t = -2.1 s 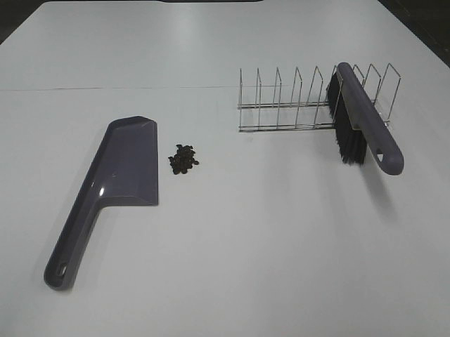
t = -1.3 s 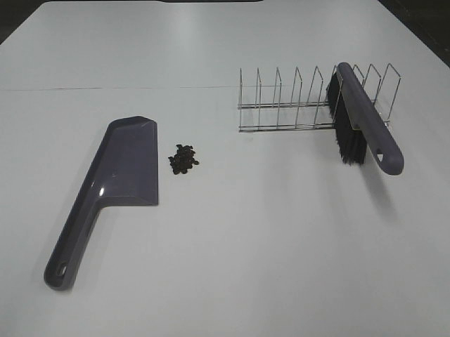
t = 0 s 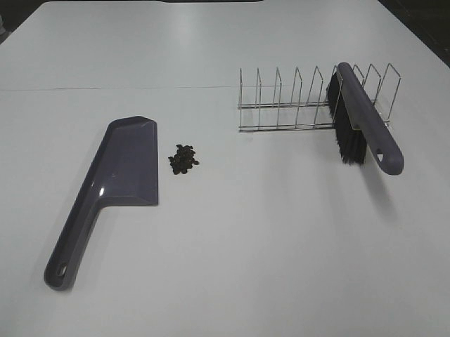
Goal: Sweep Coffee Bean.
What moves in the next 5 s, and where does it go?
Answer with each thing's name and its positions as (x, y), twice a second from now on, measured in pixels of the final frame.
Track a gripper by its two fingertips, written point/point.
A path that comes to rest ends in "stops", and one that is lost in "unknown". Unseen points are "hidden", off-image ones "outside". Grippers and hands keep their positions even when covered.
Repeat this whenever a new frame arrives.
dark grey dustpan: (110, 188) (110, 188) (110, 188) (110, 188) (110, 188) (110, 188) (110, 188) (110, 188) (110, 188) (107, 187) (101, 186)
left gripper: outside outside outside outside outside outside outside (0, 215)/(65, 209) (24, 229)/(99, 223) (38, 232)/(94, 228) (49, 234)/(82, 234)

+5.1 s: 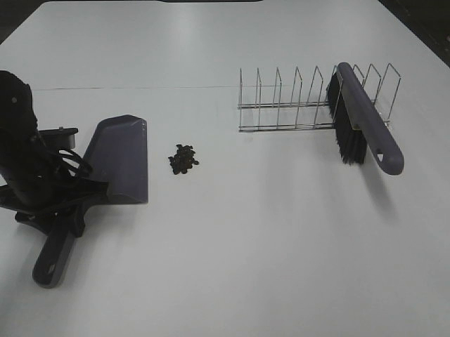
dark grey dustpan: (100, 186) (96, 184) (93, 182) (90, 180) (87, 174) (85, 169) (84, 170) (84, 169) (84, 168) (82, 172) (78, 178)
grey hand brush with black bristles: (361, 119) (361, 119) (361, 119) (361, 119) (361, 119) (361, 119) (362, 119) (369, 119) (374, 117) (394, 86) (420, 47)
left gripper: (52, 234)/(79, 236) (43, 230)/(69, 234) (35, 226)/(60, 231) (26, 221)/(51, 229) (23, 216)/(49, 223) (20, 212)/(46, 219) (20, 212)/(46, 219) (20, 211)/(47, 218) (20, 211)/(47, 218) (14, 211)/(39, 219) (6, 212)/(28, 221)
right gripper: outside outside outside outside outside (379, 36)/(433, 36) (355, 71)/(398, 69) (354, 96)/(386, 93) (354, 113)/(378, 107) (374, 81)/(401, 75) (403, 42)/(431, 34)

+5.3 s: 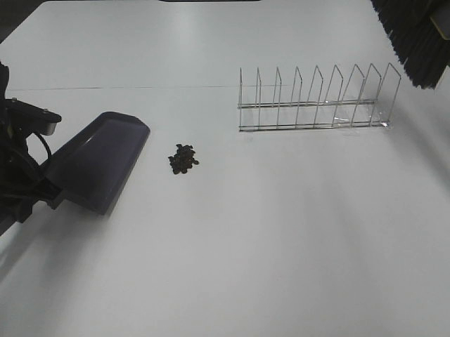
dark grey dustpan: (76, 180) (74, 166) (93, 152) (119, 162) (119, 167) (117, 174) (114, 185) (112, 192) (115, 195) (111, 182) (96, 161)
grey hand brush with black bristles: (435, 27) (443, 75) (441, 134) (412, 138) (321, 143) (250, 153) (216, 173) (179, 180) (155, 167) (166, 121) (197, 71)
pile of dark coffee beans: (184, 159) (184, 159) (184, 159) (184, 159) (184, 159) (184, 159) hidden hidden hidden hidden (83, 151)
left gripper: (1, 212)/(22, 222) (3, 189)/(18, 200) (21, 169)/(38, 181) (44, 181)/(60, 195) (43, 187)/(60, 201) (42, 195)/(60, 210) (41, 209)/(60, 224) (42, 220)/(63, 235) (43, 224)/(66, 239) (41, 216)/(66, 228) (34, 203)/(58, 211)
right gripper: (418, 21)/(447, 13) (432, 76)/(449, 66) (428, 136)/(448, 129) (395, 140)/(424, 133) (303, 144)/(328, 136) (230, 153)/(253, 144) (193, 171)/(219, 164) (157, 172)/(184, 168) (135, 155)/(161, 149) (146, 111)/(172, 103) (175, 64)/(204, 54)

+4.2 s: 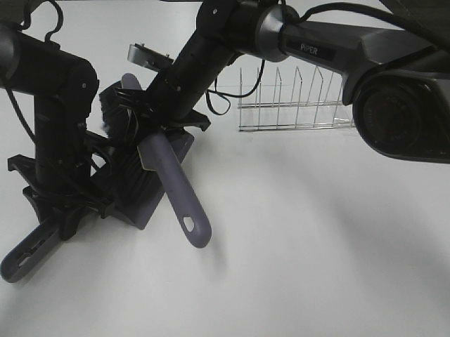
dark grey dustpan: (116, 195) (108, 173) (73, 154) (37, 148) (48, 158) (69, 162) (71, 163) (72, 164) stops
grey hand brush with black bristles: (150, 158) (177, 97) (220, 77) (298, 106) (404, 159) (426, 174) (401, 137) (387, 138) (372, 128) stops
pile of dark coffee beans: hidden (91, 153) (59, 147) (21, 143) (31, 154) (54, 158) (56, 161) (56, 164) (56, 167) (56, 168) (55, 171)
left gripper: (43, 225)/(66, 239) (40, 210)/(65, 221) (21, 201)/(36, 209) (0, 202)/(4, 209) (1, 214)/(17, 220) (9, 216)/(37, 221) stops
right gripper: (131, 145)/(156, 138) (156, 88)/(183, 79) (196, 72)/(227, 60) (272, 107)/(306, 92) (383, 164)/(416, 151) (405, 176)/(440, 166) (380, 139)/(411, 131) (365, 136)/(394, 129) (351, 126)/(378, 120) (349, 125)/(375, 120) (340, 125)/(378, 118)

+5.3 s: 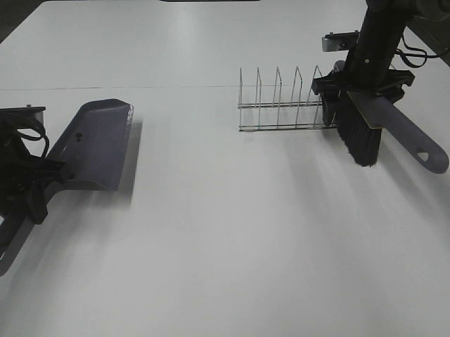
dark grey dustpan: (73, 168) (74, 171) (87, 164) (99, 157) (108, 157) (111, 160) stops
pile of dark coffee beans: (55, 175) (55, 180) (66, 176) (77, 173) (85, 176) (88, 178) stops
left gripper: (11, 218)/(39, 224) (12, 221)/(41, 225) (30, 211)/(59, 215) (47, 201)/(76, 205) (58, 200)/(86, 203) (59, 205)/(94, 203) (44, 201)/(91, 196) (20, 182)/(52, 177) (0, 163)/(3, 158) outside outside
right gripper: (328, 126)/(385, 117) (333, 105)/(386, 94) (368, 93)/(414, 84) (404, 82)/(441, 74) (438, 107)/(449, 99) outside outside outside outside outside outside

